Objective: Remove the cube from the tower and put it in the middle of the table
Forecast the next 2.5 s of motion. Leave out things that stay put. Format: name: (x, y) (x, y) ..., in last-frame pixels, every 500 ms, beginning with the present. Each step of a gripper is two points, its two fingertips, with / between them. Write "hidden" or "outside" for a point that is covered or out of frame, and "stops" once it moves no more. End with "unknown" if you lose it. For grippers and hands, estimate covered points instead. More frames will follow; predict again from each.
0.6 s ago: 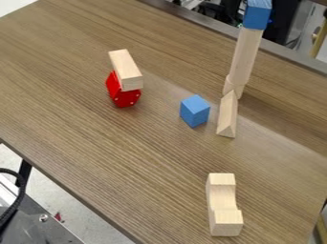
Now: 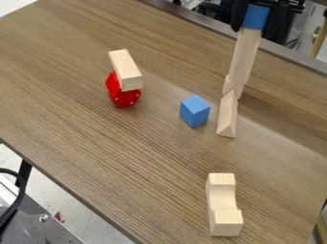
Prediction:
blue cube: (257, 14) (226, 10) (195, 6) (182, 16) (181, 36) (180, 57)
black robot gripper: (235, 31)/(267, 37) (207, 26)/(237, 31) (178, 22)/(206, 24) (166, 31)/(195, 32) (166, 49)/(197, 49) (166, 68)/(198, 67)

